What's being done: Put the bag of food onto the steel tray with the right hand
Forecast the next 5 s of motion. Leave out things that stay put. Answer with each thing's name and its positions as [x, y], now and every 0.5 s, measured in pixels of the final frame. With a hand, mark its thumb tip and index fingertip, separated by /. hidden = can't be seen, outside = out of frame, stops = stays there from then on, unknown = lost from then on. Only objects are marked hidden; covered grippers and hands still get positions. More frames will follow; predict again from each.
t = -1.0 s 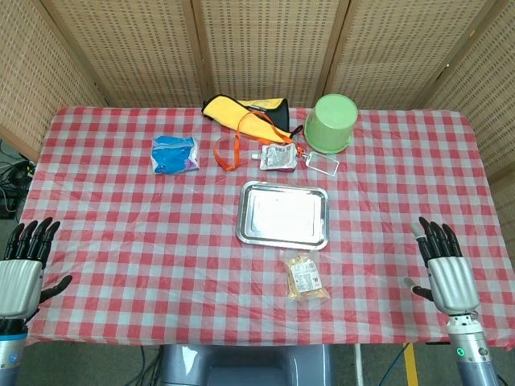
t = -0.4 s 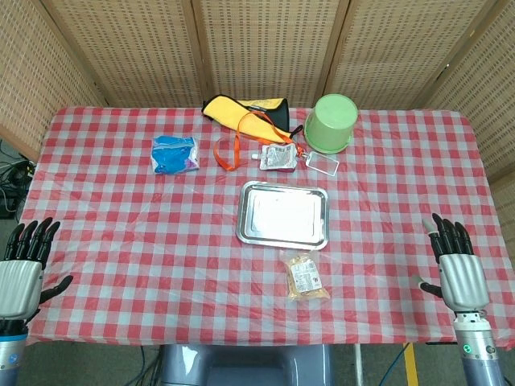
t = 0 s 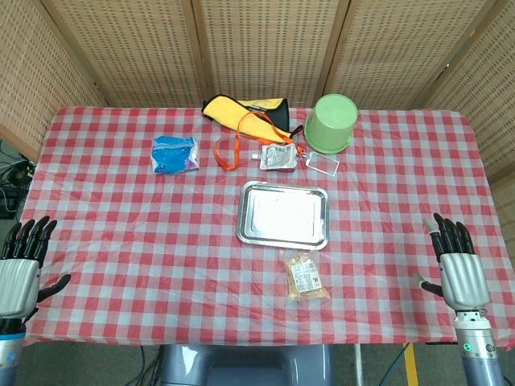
clear bag of food: [305, 276] [305, 276] [305, 276] [305, 276] [305, 276] [305, 276] [305, 276] [305, 279] [307, 274] [296, 245] [286, 220]
right robot hand: [414, 275]/[424, 219] [402, 277]/[407, 222] [356, 289]/[339, 237] [330, 296]/[303, 250] [323, 299]/[294, 255] [318, 301]/[290, 255] [313, 301]/[288, 256] [310, 300]/[292, 261] [312, 293]/[293, 254] [302, 263]/[284, 223] [291, 236]/[274, 196]

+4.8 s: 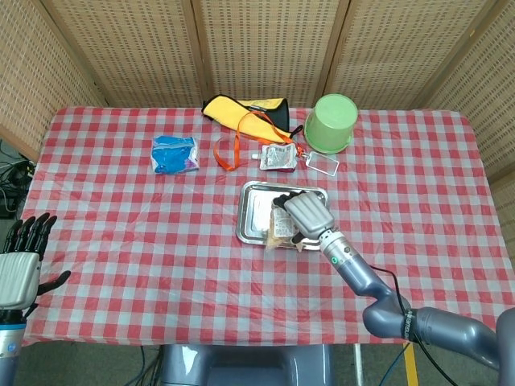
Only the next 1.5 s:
clear bag of food: [285, 225] [287, 212] [289, 214] [289, 216]
right robot hand: [290, 243]/[274, 203] [292, 225]/[275, 185] [305, 225]/[288, 177] [349, 244]/[338, 190]

